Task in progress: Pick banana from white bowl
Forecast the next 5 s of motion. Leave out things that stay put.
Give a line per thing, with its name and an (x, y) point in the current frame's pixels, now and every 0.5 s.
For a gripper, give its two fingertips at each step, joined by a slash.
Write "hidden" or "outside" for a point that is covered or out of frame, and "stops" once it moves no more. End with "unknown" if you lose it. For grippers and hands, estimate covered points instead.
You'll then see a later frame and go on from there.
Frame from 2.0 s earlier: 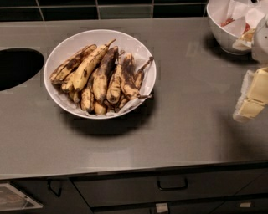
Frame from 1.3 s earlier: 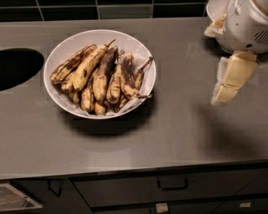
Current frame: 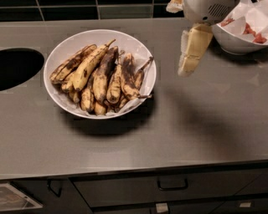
robot gripper: (168, 9)/(183, 74) (157, 6)/(173, 68) (145, 2)/(164, 61) (129, 0)/(152, 57) (104, 0)/(135, 56) (88, 0)/(124, 56) (77, 2)/(117, 58) (65, 8)/(109, 62) (66, 18)/(109, 70) (67, 25)/(109, 75) (66, 32)/(102, 74)

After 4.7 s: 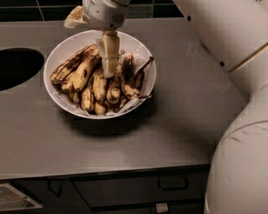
robot gripper: (67, 25)/(108, 76) (68, 34)/(101, 75) (72, 41)/(98, 75) (76, 47)/(99, 76) (80, 51)/(98, 76) (75, 50)/(92, 71) (72, 48)/(88, 69) (73, 49)/(90, 70) (74, 52)/(91, 73) (73, 57)/(90, 75) (75, 61)/(88, 75)

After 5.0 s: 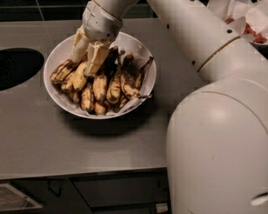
spotted yellow banana: (89, 66) (89, 66) (89, 66) (89, 66) (89, 66) (88, 66) (84, 66) (79, 63) (79, 64) (80, 69) (80, 69)
robot gripper: (75, 61)/(88, 75) (75, 60)/(89, 76) (74, 60)/(90, 77) (74, 60)/(90, 78) (75, 62)/(89, 78) (76, 63)/(89, 77) (74, 61)/(85, 74) (70, 59)/(78, 69) (68, 56)/(72, 59) (65, 50)/(69, 52) (63, 50)/(67, 52)

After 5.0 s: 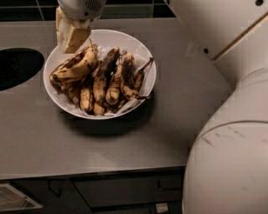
robot gripper: (63, 50)/(67, 52) (63, 48)/(71, 56) (62, 43)/(80, 68) (57, 31)/(88, 75) (57, 31)/(92, 78) (60, 38)/(92, 79) (66, 51)/(87, 79) (72, 59)/(84, 76) (72, 61)/(83, 76) (73, 62)/(83, 77) (72, 64)/(82, 77)

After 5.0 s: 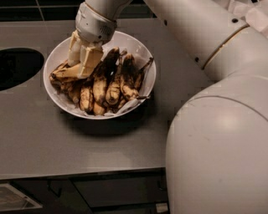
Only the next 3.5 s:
spotted yellow banana: (79, 69) (78, 68) (75, 66) (72, 63) (69, 59) (69, 56) (70, 53) (70, 52)
robot gripper: (72, 64)/(82, 77) (72, 64)/(80, 76) (71, 62)/(78, 74) (67, 57)/(74, 69) (64, 53)/(72, 65) (65, 50)/(72, 62) (66, 46)/(74, 58) (67, 45)/(75, 56)

